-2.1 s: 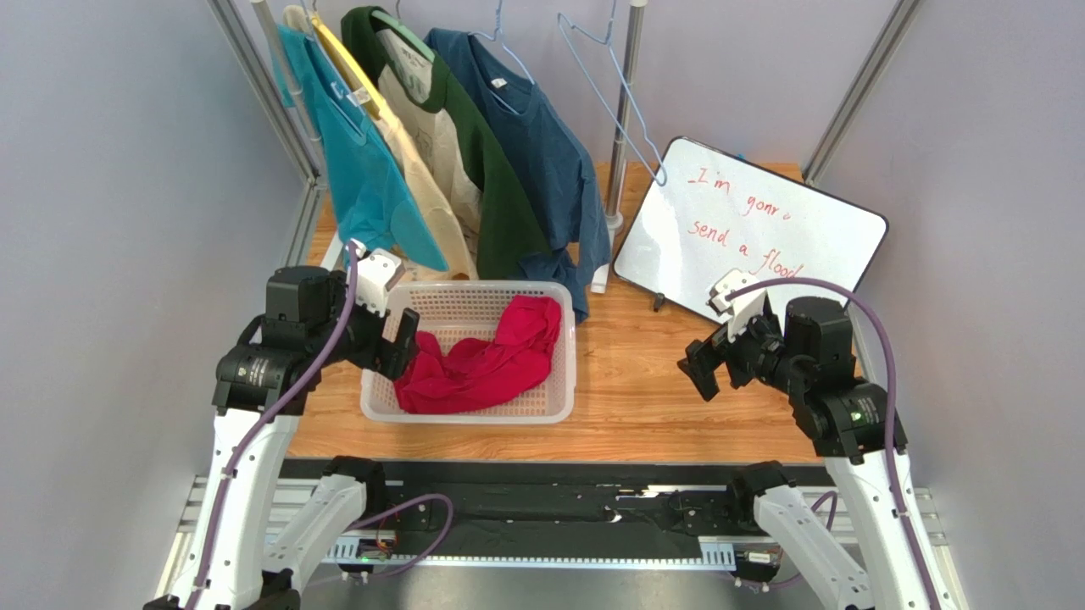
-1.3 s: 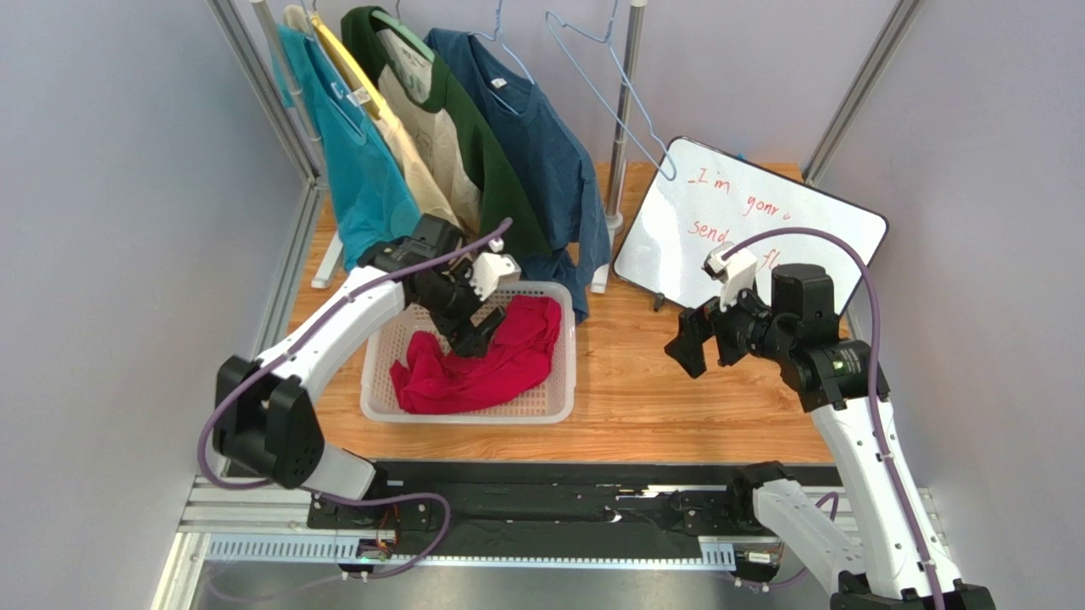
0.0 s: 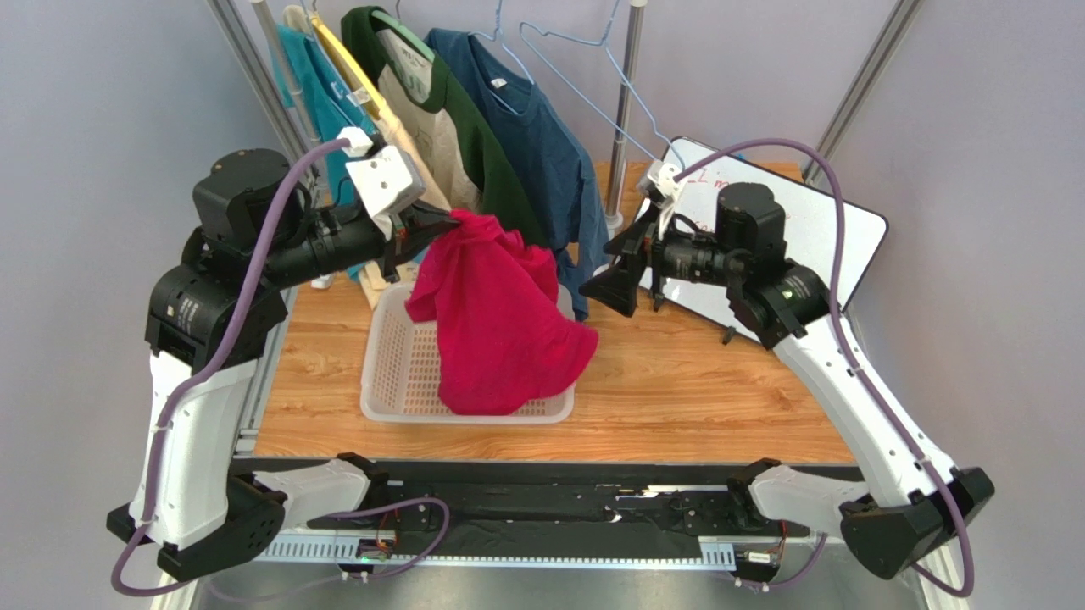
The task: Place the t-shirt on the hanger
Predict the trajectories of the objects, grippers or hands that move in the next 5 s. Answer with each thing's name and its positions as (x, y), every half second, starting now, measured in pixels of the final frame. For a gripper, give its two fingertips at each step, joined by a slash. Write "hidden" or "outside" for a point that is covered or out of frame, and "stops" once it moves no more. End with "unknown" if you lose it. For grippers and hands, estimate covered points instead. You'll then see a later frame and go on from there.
red t-shirt: (498, 317) (492, 303) (488, 280) (505, 300) (541, 324) (485, 295) (483, 295) (486, 291) (495, 283) (503, 292) (510, 317)
robot's left gripper: (460, 218)/(460, 218) (457, 208)/(457, 208) (445, 179)/(445, 179) (431, 199)/(432, 200) (432, 266)/(456, 310) (492, 344)/(478, 397) (481, 341)/(453, 373) (435, 311)/(455, 359) (455, 289)/(480, 307) (449, 249)/(449, 249) (519, 254)/(519, 254)
robot's right gripper: (577, 289)/(599, 252) (550, 308)/(567, 267) (552, 349)/(569, 313) (549, 339)/(549, 339) (505, 245)/(505, 245) (455, 229)/(455, 229) (451, 229)/(451, 229) (467, 207)/(467, 207) (469, 199)/(469, 199) (518, 244)/(534, 236) (563, 343)/(563, 275)

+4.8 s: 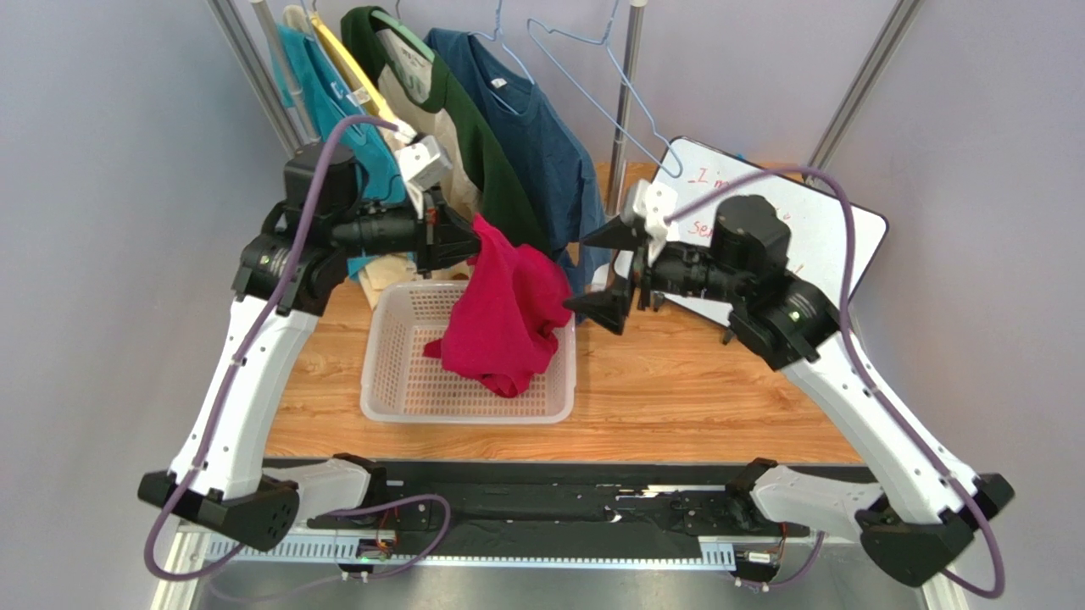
red t-shirt: (505, 313) (520, 325) (526, 327) (524, 325) (542, 317) (551, 286) (553, 260) (551, 248) (543, 250) (497, 234) (497, 248)
robot's left gripper: (495, 245)/(495, 245) (546, 273)/(546, 273) (555, 282)/(555, 282) (536, 272)/(536, 272) (451, 292)/(474, 321) (504, 347)/(511, 377) (556, 324)/(575, 363) (551, 296)/(580, 323) (540, 287)/(540, 287) (360, 199)/(360, 199) (328, 179)/(328, 179)
robot's right gripper: (561, 304)/(578, 247) (550, 394)/(515, 351) (537, 363)/(496, 334) (530, 324)/(530, 324) (597, 224)/(597, 224) (580, 179)/(580, 179) (563, 155)/(563, 155) (558, 146)/(558, 146) (554, 145)/(554, 145) (601, 92)/(601, 92) (616, 147)/(616, 147)

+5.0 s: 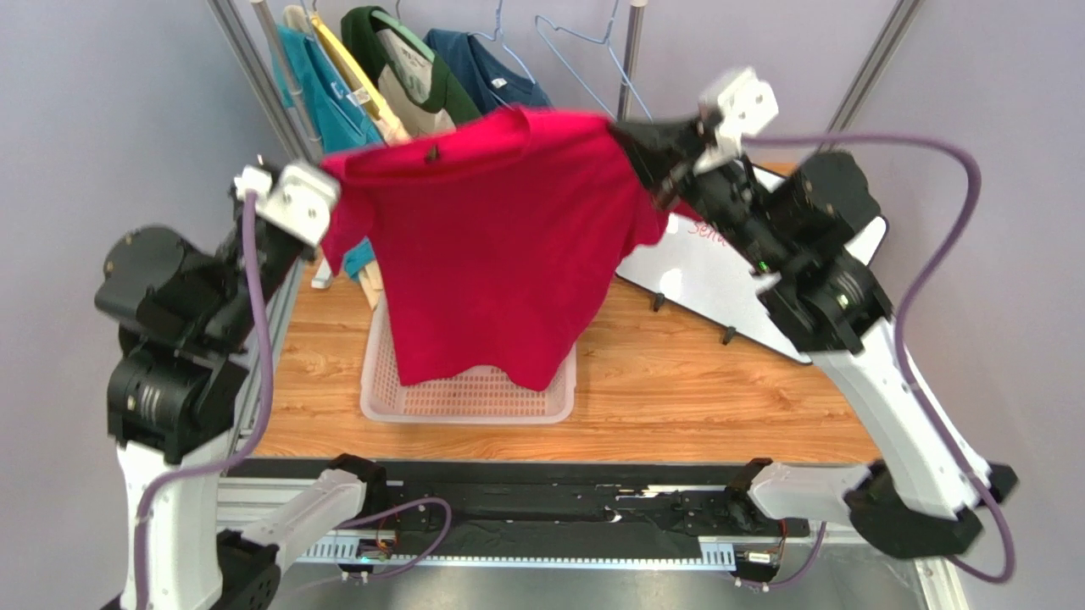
red t-shirt: (497, 237) (497, 325) (501, 322) (505, 343) (514, 333) (514, 342) stops
light blue wire hanger: (610, 86) (608, 88) (610, 86) (609, 87) (605, 88) (605, 88) (608, 88) (609, 84) (604, 70) (616, 69) (683, 189)
robot's left gripper: (324, 160)/(324, 160) (389, 267)/(389, 267) (417, 249)/(417, 249) (435, 290)/(435, 290) (450, 267)/(450, 267) (436, 269)/(452, 296) (431, 259)/(454, 299) (426, 264)/(452, 306) stops
robot's right gripper: (614, 123)/(614, 123) (567, 250)/(567, 250) (571, 261)/(571, 261) (584, 295)/(584, 295) (606, 296)/(606, 296) (604, 323)/(622, 299) (618, 215)/(655, 174) (618, 130)/(658, 107) (622, 119)/(622, 119) (641, 97)/(641, 97) (711, 238)/(711, 238)

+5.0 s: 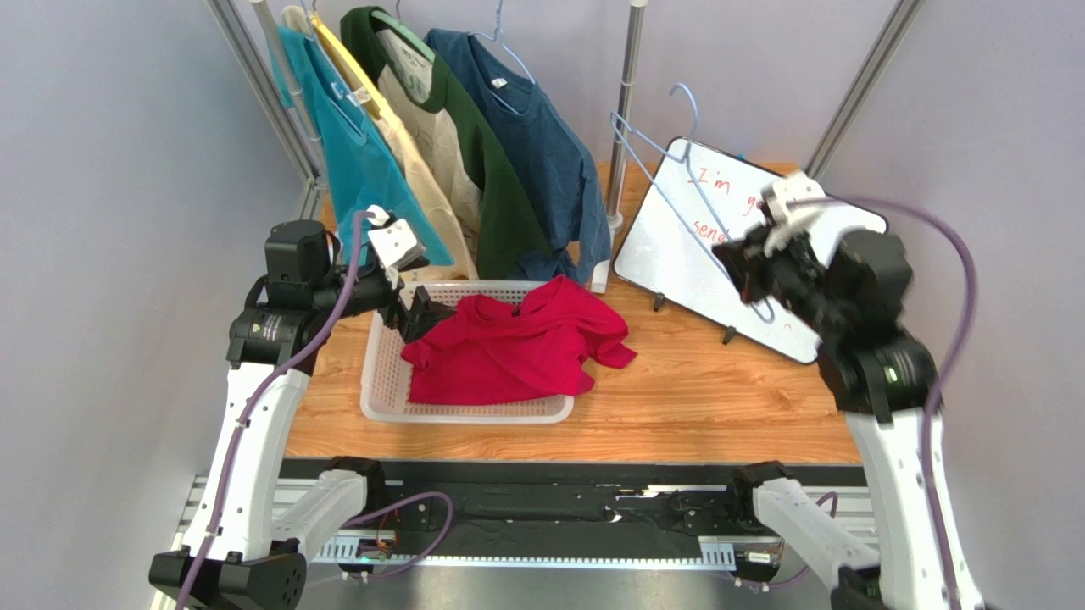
light blue wire hanger: (690, 202) (620, 294) (556, 353) (552, 341) (562, 326) (585, 295) (601, 284) (600, 291) (590, 290) (580, 287) (569, 291)
robot's left gripper: (430, 264)/(456, 308) (444, 268)/(463, 320) (467, 325)/(471, 378) (482, 376)/(482, 376) (488, 356)/(488, 356) (452, 312)/(462, 327) (454, 307)/(468, 315) (460, 307)/(476, 312) (469, 308)/(469, 308) (470, 304)/(470, 304) (475, 299)/(475, 299)
robot's right gripper: (716, 249)/(716, 249) (679, 334)/(679, 334) (632, 375)/(632, 375) (607, 378)/(606, 338) (548, 324)/(549, 309) (572, 290)/(572, 290) (586, 279)/(586, 279) (587, 287)/(587, 287) (577, 286)/(577, 286) (567, 281)/(567, 281) (556, 285)/(556, 285)

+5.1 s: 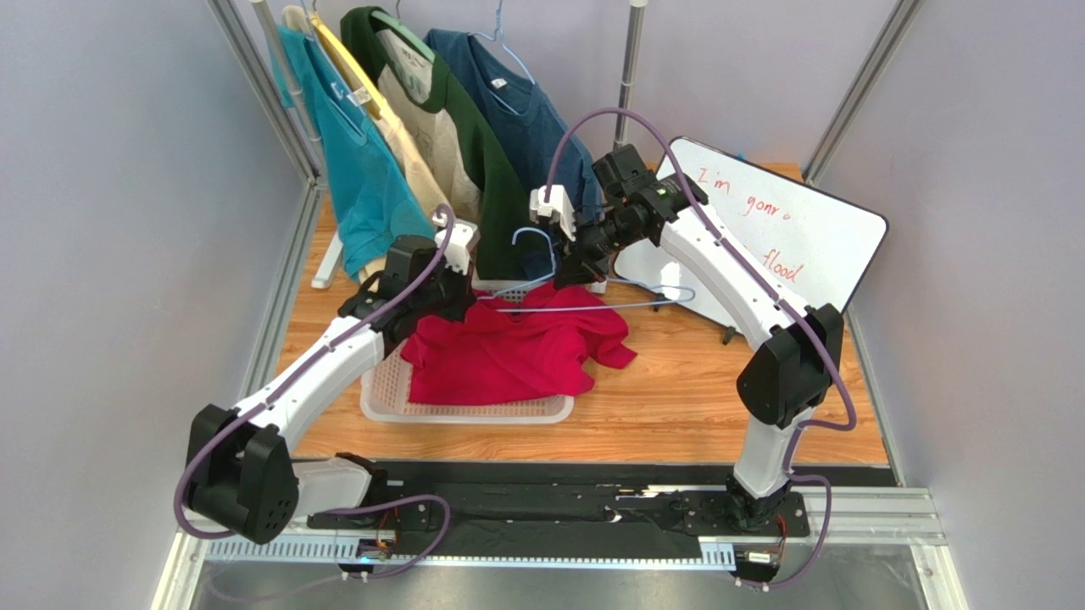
light blue wire hanger: (568, 291) (546, 293) (526, 306) (516, 309) (511, 311) (507, 312) (503, 317) (502, 329) (500, 334) (478, 301) (502, 291)
robot's left gripper: (476, 299)/(476, 299) (489, 297)/(489, 297) (506, 304)/(506, 304) (495, 311)/(505, 324) (444, 290)/(462, 333) (465, 307)/(469, 323) (481, 307)/(481, 307) (478, 325)/(478, 325) (479, 329)/(479, 329) (456, 309)/(456, 309) (483, 290)/(483, 290)
robot's right gripper: (556, 286)/(556, 286) (537, 283)/(537, 283) (517, 299)/(517, 299) (500, 301)/(500, 301) (498, 301)/(498, 301) (493, 305)/(493, 305) (494, 314)/(488, 289) (538, 282)/(553, 258) (545, 314)/(553, 302) (603, 290)/(603, 290) (574, 280)/(574, 280)

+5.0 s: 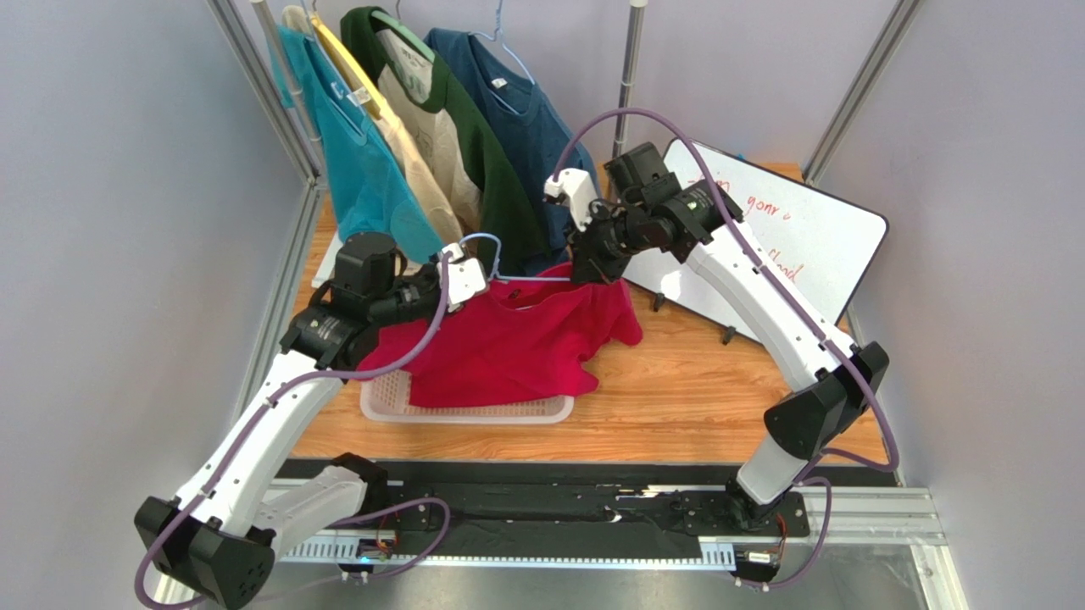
red t-shirt: (504, 339) (510, 335) (520, 340) (528, 339) (548, 331) (542, 318) (509, 337) (517, 335) (522, 333) (584, 286) (702, 215)
light blue wire hanger: (502, 291) (499, 290) (503, 299) (517, 294) (543, 273) (557, 249) (539, 302) (540, 292) (541, 286) (644, 231) (831, 146)
robot's left gripper: (483, 290)/(483, 290) (492, 289)/(492, 289) (499, 294)/(499, 294) (500, 295)/(500, 295) (438, 274)/(450, 304) (479, 219)/(492, 272) (494, 239)/(500, 264) (496, 235)/(503, 259) (498, 228)/(506, 252) (489, 200)/(515, 252) (483, 169)/(518, 219)
robot's right gripper: (574, 280)/(574, 280) (572, 303)/(580, 271) (576, 303)/(577, 275) (554, 302)/(554, 302) (590, 272)/(590, 272) (589, 255)/(589, 255) (622, 313)/(629, 278) (609, 288)/(621, 257) (558, 284)/(562, 269) (627, 242)/(627, 242) (927, 125)/(927, 125)

